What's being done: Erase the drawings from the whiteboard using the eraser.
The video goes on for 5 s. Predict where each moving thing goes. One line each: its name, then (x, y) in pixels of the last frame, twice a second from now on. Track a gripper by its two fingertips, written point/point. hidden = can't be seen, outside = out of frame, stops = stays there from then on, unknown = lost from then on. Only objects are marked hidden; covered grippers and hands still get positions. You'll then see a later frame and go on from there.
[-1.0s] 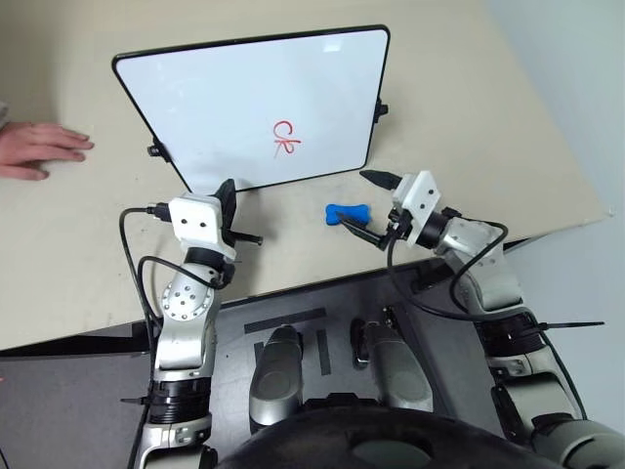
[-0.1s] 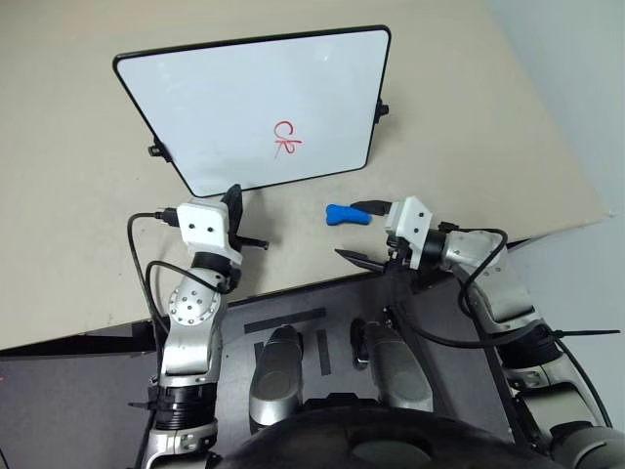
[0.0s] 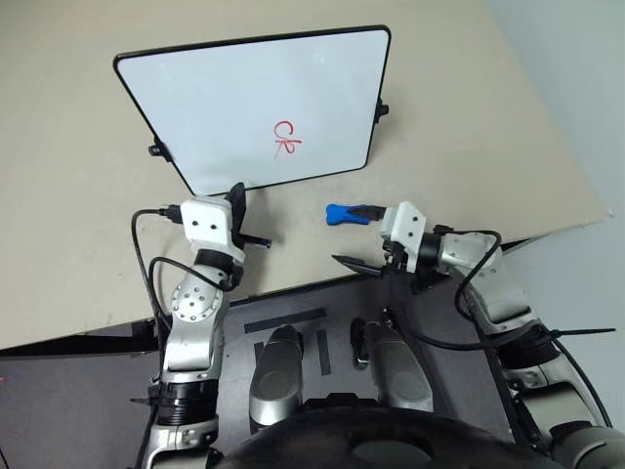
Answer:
blue bone-shaped eraser: (348, 214) (349, 207) (348, 207) (329, 187) (296, 155) (290, 134) (291, 129) (295, 135) (297, 100) (296, 107) (296, 114)
right gripper: (346, 211)/(331, 256) (350, 204)/(336, 247) (348, 207)/(342, 221) (328, 188)/(324, 194) (296, 156)/(294, 162) (291, 134)/(289, 141) (292, 129)/(290, 136) (295, 136)/(294, 143) (297, 103)/(295, 109) (296, 110)/(294, 117) (296, 117)/(294, 124)

